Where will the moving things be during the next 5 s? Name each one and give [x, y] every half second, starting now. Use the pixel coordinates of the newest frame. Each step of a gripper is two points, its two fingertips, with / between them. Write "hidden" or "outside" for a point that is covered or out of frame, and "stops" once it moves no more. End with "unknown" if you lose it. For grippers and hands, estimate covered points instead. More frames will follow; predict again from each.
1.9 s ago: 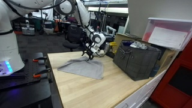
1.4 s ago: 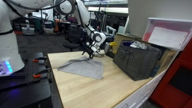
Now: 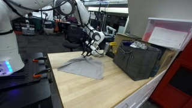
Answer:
gripper: [84, 58]/[82, 55] [83, 56]/[83, 56] [80, 53]/[79, 53] [76, 49]/[74, 47] [76, 43]/[72, 38] [84, 47]/[79, 41] [84, 56]/[79, 51] [81, 58]/[77, 53] [79, 57]/[76, 52] [73, 52]/[69, 45] [75, 49]/[71, 43]

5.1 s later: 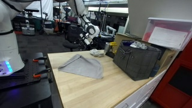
gripper: [78, 51]/[74, 45] [84, 58]/[78, 54] [83, 59]/[78, 54] [83, 57]/[78, 54] [82, 57]/[78, 54] [81, 58]/[77, 53] [80, 58]/[75, 54] [77, 55]/[73, 50] [77, 55]/[73, 50] [78, 58]/[73, 54] [75, 55]/[70, 50]

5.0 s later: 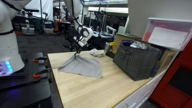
gray towel: [83, 66] [83, 66] [83, 66] [83, 66] [83, 66] [83, 66] [84, 67] [88, 69] [91, 72] [93, 74] [93, 74]
gripper: [75, 55]/[70, 50] [74, 51]/[68, 47] [83, 56]/[77, 53] [84, 57]/[78, 54] [95, 60]/[90, 57] [97, 66]/[95, 63] [100, 66]/[100, 65] [105, 71]/[105, 71] [110, 77]/[110, 77] [109, 79]/[111, 77] [107, 69]/[107, 64]

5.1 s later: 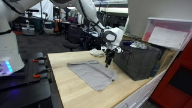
gripper: [107, 67]/[106, 63] [100, 62]/[98, 57] [100, 61]/[97, 57] [100, 59]/[96, 54] [100, 60]/[95, 55] [97, 62]/[93, 57] [97, 63]/[93, 58] [99, 63]/[95, 58] [97, 62]/[94, 59] [96, 61]/[96, 61] [98, 60]/[97, 59]

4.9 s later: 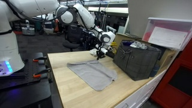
gripper: [98, 60]/[97, 60] [100, 63]/[96, 61] [99, 64]/[97, 62] [100, 63]/[96, 61] [99, 63]/[93, 59] [97, 64]/[94, 61] [97, 63]/[95, 61] [96, 62]/[96, 62] stops

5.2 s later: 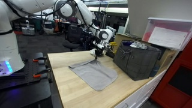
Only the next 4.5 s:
gray towel: [94, 74] [95, 72] [95, 73] [95, 74] [95, 74] [95, 74] [92, 73] [90, 72] stops
gripper: [96, 59]/[96, 59] [94, 52]/[94, 52] [95, 52]/[93, 52] [96, 50]/[91, 48] [95, 59]/[91, 55] [85, 65]/[82, 59] [73, 67]/[72, 61] [69, 63]/[68, 56] [69, 57]/[67, 50] [75, 60]/[73, 55]

